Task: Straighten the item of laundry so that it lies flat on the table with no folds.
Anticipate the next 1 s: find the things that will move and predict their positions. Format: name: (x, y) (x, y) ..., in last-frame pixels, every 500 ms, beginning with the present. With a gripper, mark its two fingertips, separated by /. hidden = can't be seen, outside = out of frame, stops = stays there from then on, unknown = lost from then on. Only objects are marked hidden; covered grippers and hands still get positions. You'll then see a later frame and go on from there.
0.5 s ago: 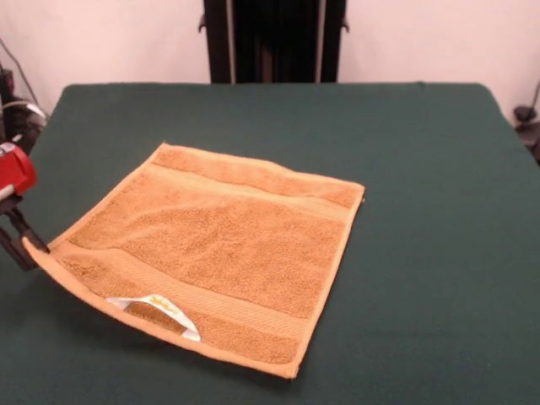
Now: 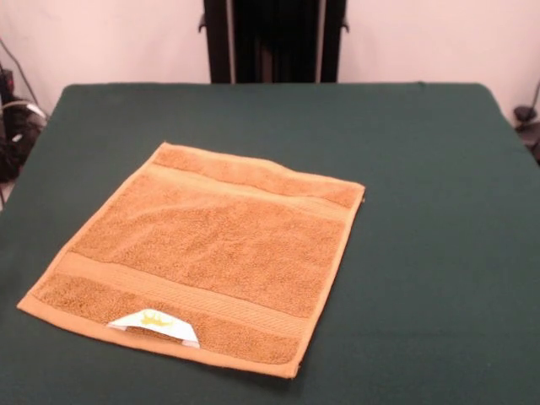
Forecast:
gripper: (6, 267)/outside outside outside

